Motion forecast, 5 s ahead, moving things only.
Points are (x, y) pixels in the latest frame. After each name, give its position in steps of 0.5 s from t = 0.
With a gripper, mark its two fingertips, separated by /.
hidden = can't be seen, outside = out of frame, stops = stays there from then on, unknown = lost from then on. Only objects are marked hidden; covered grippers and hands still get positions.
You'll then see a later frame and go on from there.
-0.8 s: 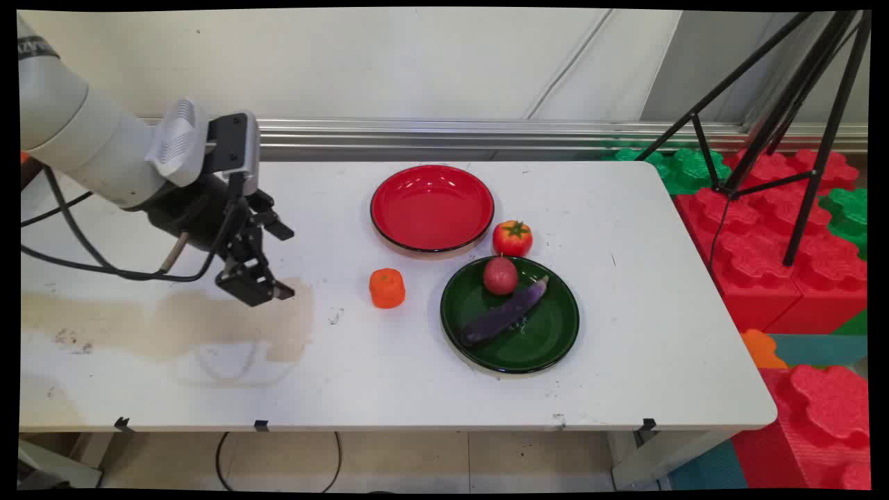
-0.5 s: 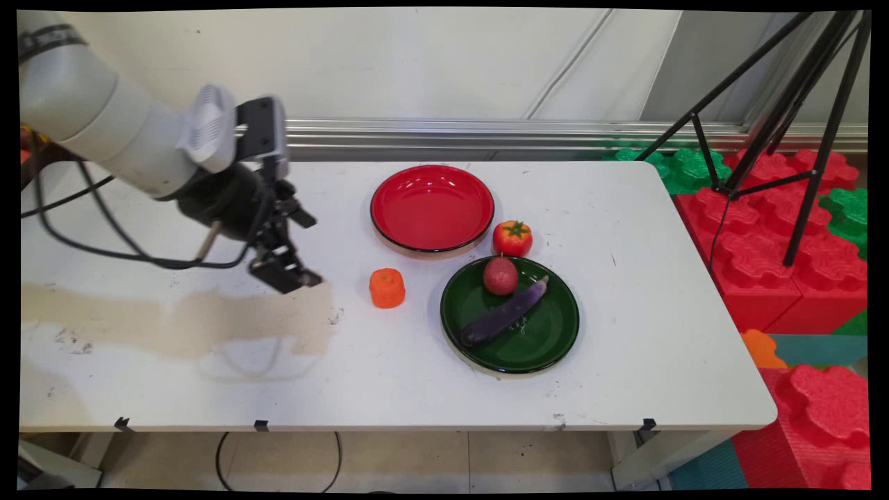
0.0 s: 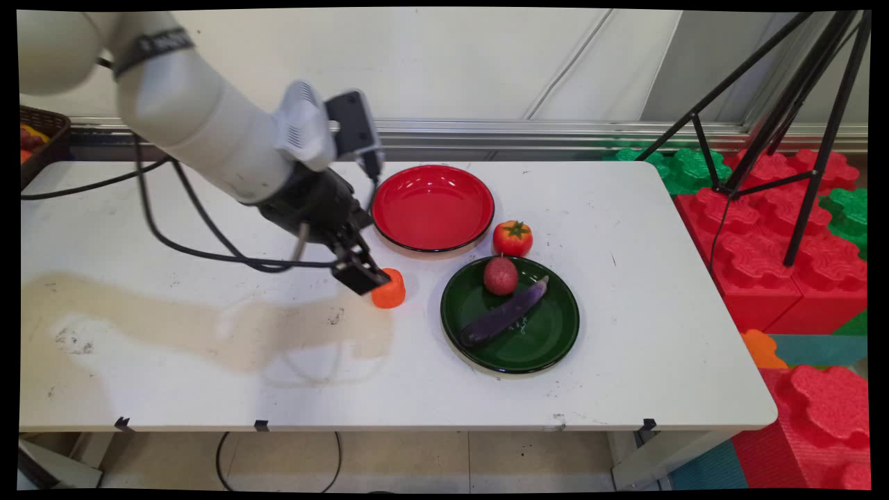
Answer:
purple eggplant: (506, 314) (506, 314) (506, 314) (506, 314) (506, 314) (507, 312) (514, 303) (521, 293) (514, 276) (487, 257) (419, 259)
robot gripper: (386, 281)/(372, 224) (416, 300)/(399, 243) (445, 319)/(426, 263) (474, 338)/(453, 282) (498, 341)/(473, 291) (517, 342)/(490, 296) (514, 327)/(493, 292) (510, 312)/(497, 287) (496, 294)/(489, 272) (464, 278)/(461, 254) (395, 277)/(395, 253)

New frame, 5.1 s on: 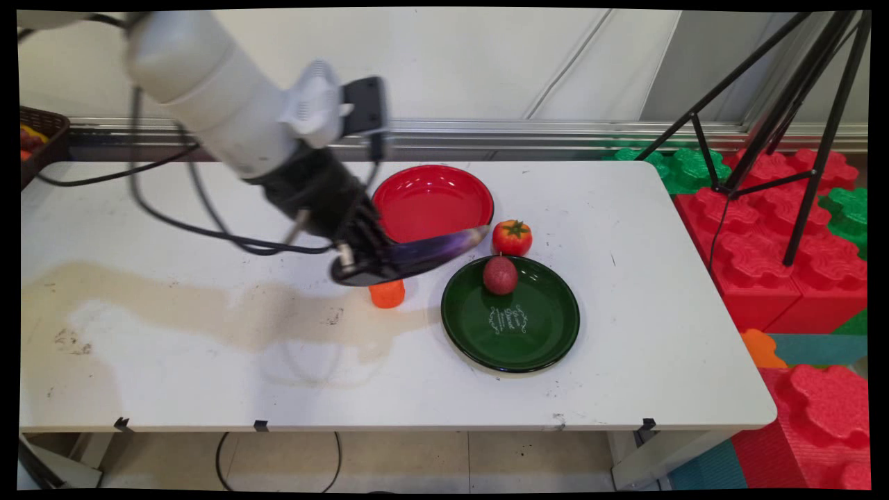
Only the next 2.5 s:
purple eggplant: (410, 260) (332, 246) (298, 223) (296, 237) (293, 250) (292, 260)
robot gripper: (386, 276)/(386, 253) (317, 261)/(314, 239) (289, 238)/(282, 217) (287, 250)/(279, 230) (285, 263)/(277, 244) (283, 271)/(275, 253)

